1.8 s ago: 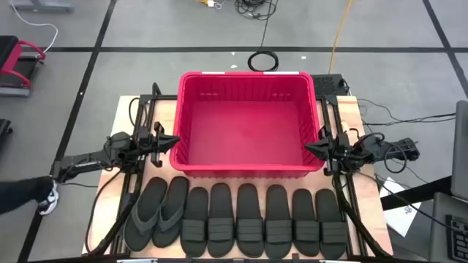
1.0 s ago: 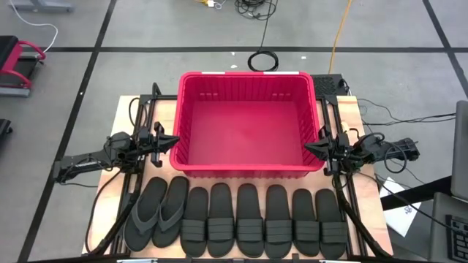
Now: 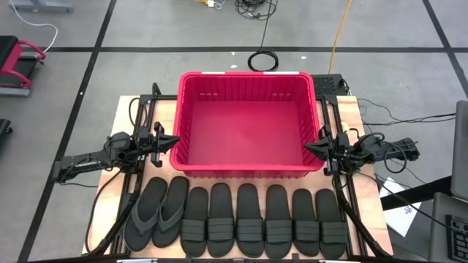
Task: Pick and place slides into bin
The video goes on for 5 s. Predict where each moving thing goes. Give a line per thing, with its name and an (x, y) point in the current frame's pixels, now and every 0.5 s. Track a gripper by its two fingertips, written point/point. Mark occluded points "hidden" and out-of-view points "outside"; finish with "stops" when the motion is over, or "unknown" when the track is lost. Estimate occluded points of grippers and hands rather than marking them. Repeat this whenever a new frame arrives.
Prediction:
robot's right gripper: (305, 146)/(305, 146) (305, 146)/(305, 146) (305, 145)/(305, 145) (310, 142)/(310, 142) (324, 131)/(324, 131) (337, 127)/(336, 122) (339, 177)/(334, 170) (342, 194)/(337, 186) (335, 214)/(330, 207) (330, 225)/(327, 219) (339, 230)/(337, 223)

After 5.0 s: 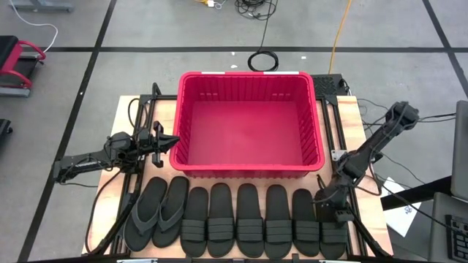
black slide sandal: (331, 224) (331, 224) (331, 224) (332, 224) (341, 235) (338, 244) (328, 243) (317, 198) (306, 141) (295, 109) (288, 121)
robot's right gripper: (339, 230)/(337, 223) (334, 232)/(332, 227) (336, 232)/(336, 232) (342, 235)/(342, 235) (349, 240)/(349, 240) (344, 246)/(344, 246) (335, 255)/(335, 255) (319, 214)/(319, 213) (307, 146)/(307, 146) (295, 119)/(295, 119) (289, 131)/(289, 130)

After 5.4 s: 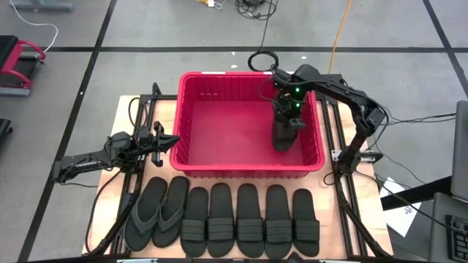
black slide sandal: (285, 121) (288, 128) (290, 134) stops
robot's right gripper: (287, 128)/(287, 128) (290, 133)/(290, 133) (292, 136)/(292, 136) (290, 134)/(290, 133) (289, 133)/(289, 131) (292, 131)/(291, 127) (278, 123)/(278, 123) (271, 129)/(271, 129) (275, 128)/(275, 128) stops

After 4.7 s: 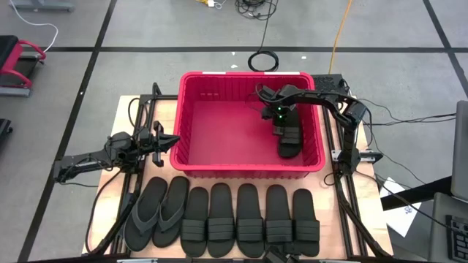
robot's right gripper: (280, 125)/(280, 125) (276, 127)/(276, 127) (287, 112)/(287, 112) (323, 133)/(323, 133) (329, 178)/(329, 178) (329, 196)/(329, 196) (317, 218)/(317, 218) (318, 227)/(317, 225) (308, 227)/(306, 217) (307, 230)/(305, 221) (310, 231)/(307, 223)

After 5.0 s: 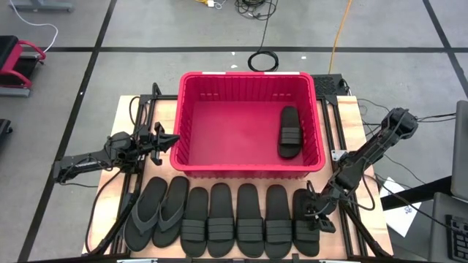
black slide sandal: (306, 223) (307, 227) (307, 232) (305, 208) (290, 170) (280, 120) (272, 103) (274, 107) (268, 115) (265, 125) (265, 129)
robot's right gripper: (310, 231)/(307, 223) (308, 237)/(308, 236) (316, 251)/(316, 251) (313, 224)/(313, 224) (295, 187)/(295, 187) (280, 128)/(280, 128) (273, 115)/(273, 115) (274, 120)/(274, 120) (272, 128)/(272, 127) (265, 133)/(265, 132) (263, 133)/(263, 133)

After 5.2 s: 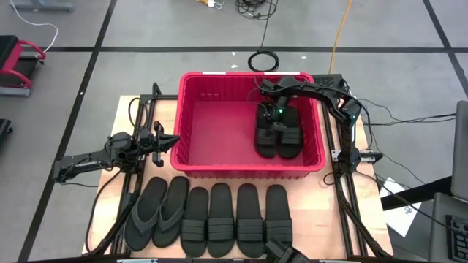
robot's right gripper: (268, 135)/(268, 135) (270, 137)/(270, 137) (271, 140)/(271, 140) (271, 137)/(270, 133) (271, 128)/(270, 123) (272, 133)/(272, 129) (291, 133)/(291, 128) (294, 138)/(294, 134) (295, 145)/(296, 140) (296, 140)/(296, 140) (296, 129)/(296, 129)

